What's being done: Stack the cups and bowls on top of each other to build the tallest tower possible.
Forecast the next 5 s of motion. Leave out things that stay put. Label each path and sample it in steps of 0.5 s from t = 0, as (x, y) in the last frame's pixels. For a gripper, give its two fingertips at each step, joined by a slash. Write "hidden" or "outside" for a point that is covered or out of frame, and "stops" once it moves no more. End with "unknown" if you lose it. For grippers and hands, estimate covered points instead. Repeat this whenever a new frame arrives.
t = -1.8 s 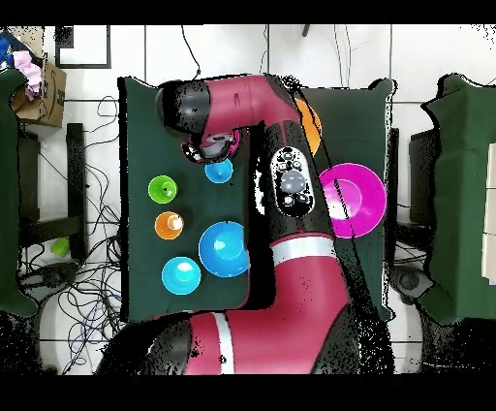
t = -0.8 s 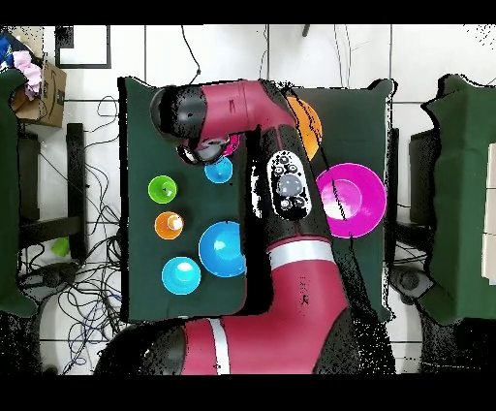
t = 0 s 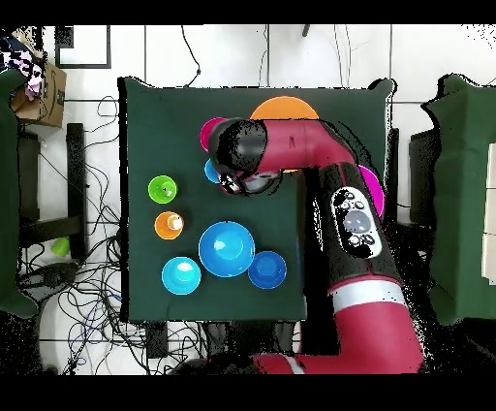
gripper: (239, 187)/(254, 180) (266, 203)/(281, 196) (285, 206)/(300, 201) (296, 209)/(310, 203) (294, 208)/(307, 202) (284, 203)/(297, 196) (284, 200)/(296, 193) (290, 198)/(304, 191) (294, 195)/(308, 188) (300, 193)/(314, 185) (313, 197)/(327, 190)

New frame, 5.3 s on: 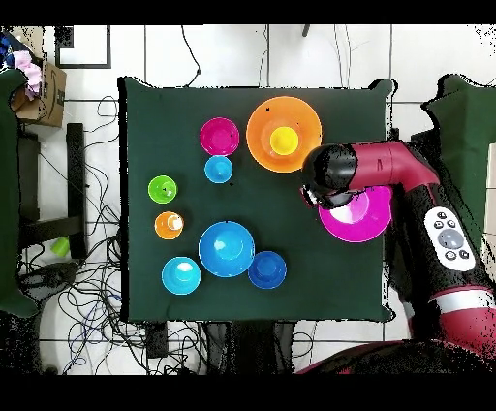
large magenta bowl: (356, 205) (352, 203) (346, 197) (344, 180) (347, 190) (349, 186) (330, 189) (316, 200) (308, 207) (292, 213) (289, 215)
gripper: (313, 199)/(326, 191) (305, 198)/(318, 190) (302, 199)/(313, 192) (307, 196)/(307, 196) (308, 196)/(308, 196) (311, 194)/(311, 194) (313, 195)/(313, 195) (320, 192)/(320, 192) (329, 192)/(329, 192) (330, 196)/(330, 196) (320, 187)/(320, 187)

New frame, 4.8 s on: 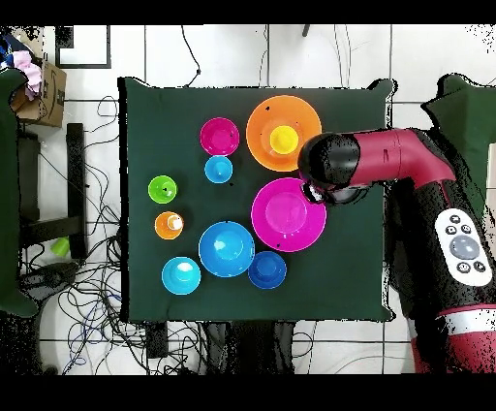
gripper: (325, 191)/(325, 191) (308, 190)/(314, 186) (301, 199)/(314, 191) (304, 203)/(317, 195) (291, 208)/(302, 200) (291, 215)/(302, 207) (312, 228)/(325, 220) (328, 217)/(342, 209) (322, 211)/(336, 205) (313, 212)/(326, 205) (315, 209)/(327, 203)

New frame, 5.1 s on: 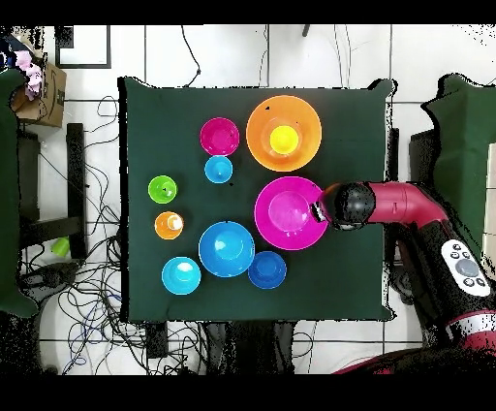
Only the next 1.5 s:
large magenta bowl: (291, 213) (312, 215) (338, 199) (352, 193)
gripper: (317, 208)/(330, 202) (332, 198)/(346, 193) (356, 184)/(368, 180) (376, 179)/(379, 178)

